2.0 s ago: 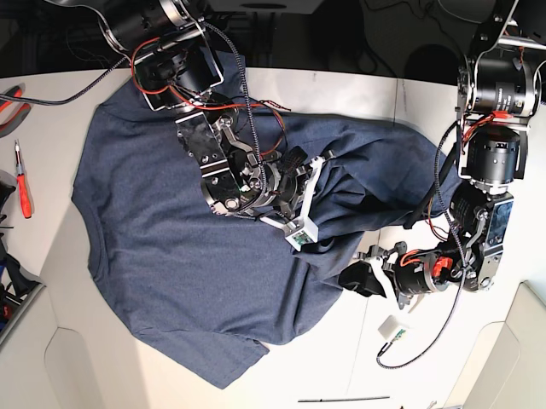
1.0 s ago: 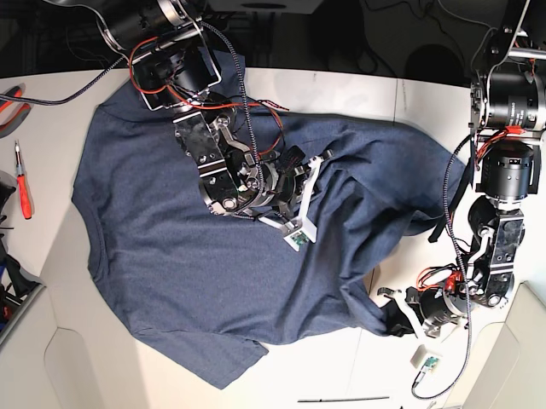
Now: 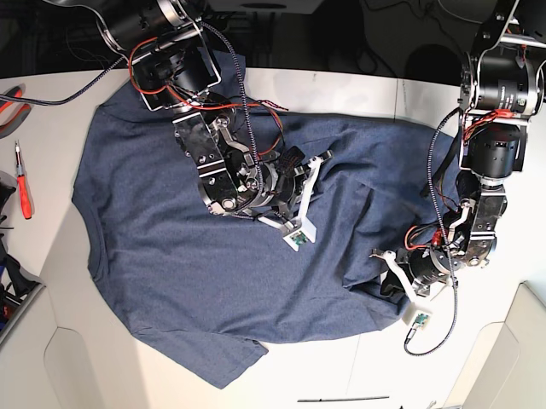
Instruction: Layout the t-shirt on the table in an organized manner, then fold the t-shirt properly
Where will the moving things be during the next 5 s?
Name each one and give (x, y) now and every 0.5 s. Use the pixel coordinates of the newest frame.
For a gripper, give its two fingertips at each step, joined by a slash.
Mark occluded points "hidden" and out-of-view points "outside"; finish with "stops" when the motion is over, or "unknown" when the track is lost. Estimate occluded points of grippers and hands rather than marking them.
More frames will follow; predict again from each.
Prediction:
robot's left gripper: (385, 292)/(385, 292) (393, 316)/(392, 316) (402, 299)/(401, 299) (463, 335)/(463, 334) (433, 322)/(432, 322) (351, 299)/(350, 299) (332, 275)/(331, 275) (454, 294)/(453, 294) (416, 299)/(415, 299) (383, 286)/(382, 286) (377, 278)/(371, 276)
robot's right gripper: (294, 174)/(294, 174) (294, 174)/(294, 174) (293, 173)/(293, 173) (292, 171)/(292, 171) (305, 259)/(305, 260) (178, 232)/(178, 232) (169, 230)/(169, 230) stops

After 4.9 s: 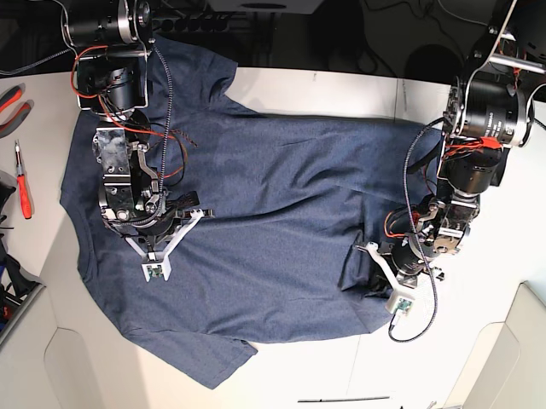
robot's left gripper: (377, 288)/(372, 286) (410, 269)/(404, 267) (439, 270)/(433, 269) (425, 260)/(420, 259) (472, 236)/(469, 235) (466, 266)/(464, 265) (436, 305)/(427, 304) (363, 317)/(355, 313) (430, 327)/(423, 325) (420, 278)/(414, 275) (380, 290)/(373, 286)
robot's right gripper: (170, 229)/(170, 229) (170, 228)/(170, 228) (170, 222)/(170, 222) (170, 222)/(170, 222) (170, 222)/(170, 222) (170, 222)/(170, 222) (171, 221)/(171, 221) (176, 221)/(175, 221) (175, 224)/(175, 224) (177, 220)/(177, 220) (178, 221)/(178, 221)

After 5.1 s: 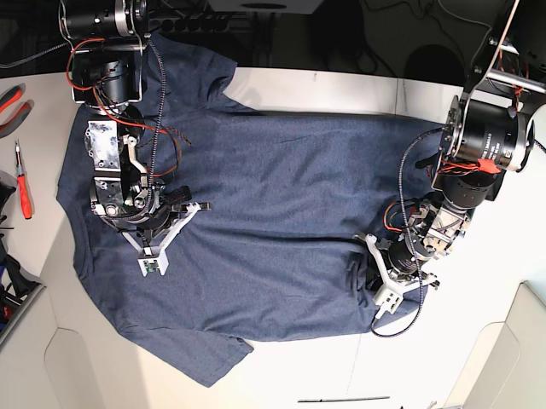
blue t-shirt: (247, 210) (249, 208) (253, 206) (252, 205) (252, 205) (252, 205) (252, 205) (253, 205) (253, 205) (253, 206) (248, 221)
robot's left gripper: (374, 289)/(367, 285) (387, 274)/(386, 273) (448, 262)/(448, 262) (449, 304)/(448, 304) (465, 310)/(464, 310) outside outside (537, 191)/(526, 196) (473, 122)/(462, 129) (455, 124)/(455, 124) (479, 207)/(479, 207)
robot's right gripper: (178, 221)/(178, 221) (179, 220)/(179, 220) (179, 220)/(179, 220) (180, 221)/(180, 221) (168, 280)/(147, 283) (32, 174)/(17, 170) (66, 138)/(60, 127) (100, 133)/(99, 133) (97, 134)/(97, 133) (104, 120)/(104, 119) (88, 172)/(87, 171)

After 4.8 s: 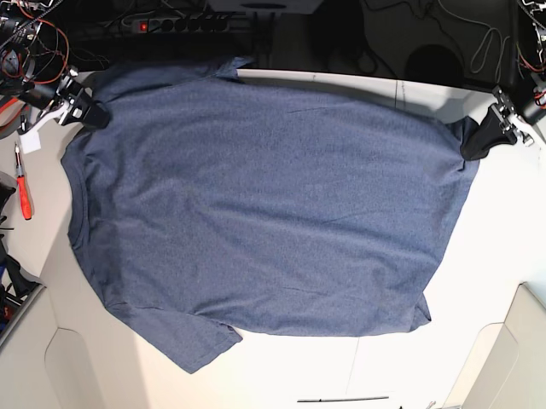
blue t-shirt: (253, 206) (241, 242) (241, 241) (241, 240) (241, 240) (242, 241) (245, 246) (246, 252) (245, 252) (243, 253) (250, 239)
robot's left gripper: (469, 155)/(468, 156) (468, 227)/(467, 228) (453, 209)/(437, 208) (530, 264)/(514, 268) (540, 221)/(524, 225) (540, 224)/(525, 228) (539, 224)/(524, 228) (538, 225)/(524, 229) (520, 230)/(516, 231) (441, 230)/(441, 230) (439, 186)/(439, 186)
robot's right gripper: (100, 128)/(99, 128) (88, 201)/(87, 200) (110, 202)/(89, 197) (99, 218)/(79, 216) (94, 127)/(79, 116) (170, 126)/(164, 121) (177, 156)/(176, 156) (201, 253)/(200, 253) (155, 294)/(150, 294) (137, 215)/(137, 215) (135, 180)/(135, 180)

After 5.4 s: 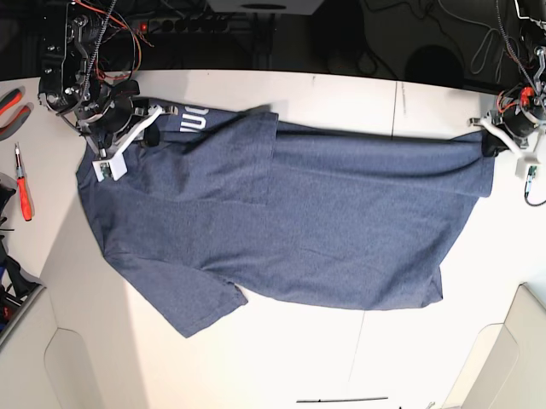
blue t-shirt: (266, 210) (270, 187) (270, 186) (270, 186) (270, 186) (270, 186) (270, 186) (271, 186) (276, 189) (282, 184) (281, 163)
robot's left gripper: (481, 138)/(481, 138) (487, 134)/(487, 134) (522, 201)/(515, 200) (524, 195)/(510, 192) (526, 199)/(511, 197) (492, 262)/(479, 271) (468, 254)/(451, 262) (450, 263)/(448, 264) (459, 299)/(458, 300) (492, 275)/(492, 276) (507, 231)/(506, 231)
robot's right gripper: (150, 122)/(150, 122) (146, 128)/(146, 128) (113, 273)/(90, 274) (92, 235)/(77, 227) (134, 234)/(125, 230) (123, 229)/(122, 229) (123, 230)/(122, 230) (124, 231)/(123, 231) (128, 240)/(128, 239) (126, 241)/(125, 241) (111, 198)/(110, 198)

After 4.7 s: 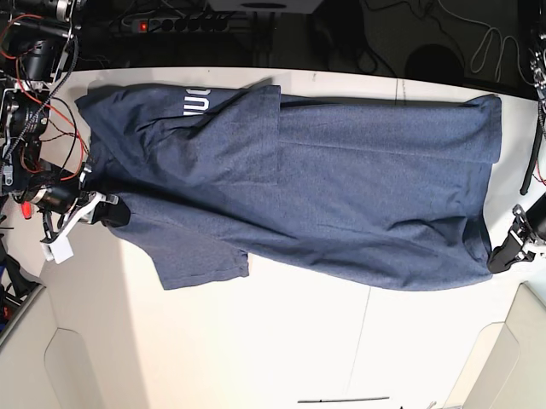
blue t-shirt: (284, 180) (279, 152) (276, 145) stops
robot's left gripper: (494, 265)/(494, 266) (514, 201)/(514, 201) (510, 178)/(506, 183) outside outside/(544, 217) outside/(544, 217) outside/(544, 217) (544, 208)/(543, 215) (526, 164)/(516, 175) (507, 133)/(495, 144) (480, 158)/(465, 166)
robot's right gripper: (124, 222)/(123, 222) (93, 197)/(92, 196) (97, 182)/(84, 180) (97, 266)/(81, 263) (165, 217)/(164, 217) (207, 221)/(207, 221) (253, 140)/(252, 140) (249, 121)/(249, 121) (270, 161)/(247, 175) (173, 211)/(146, 217) (99, 215)/(74, 216)

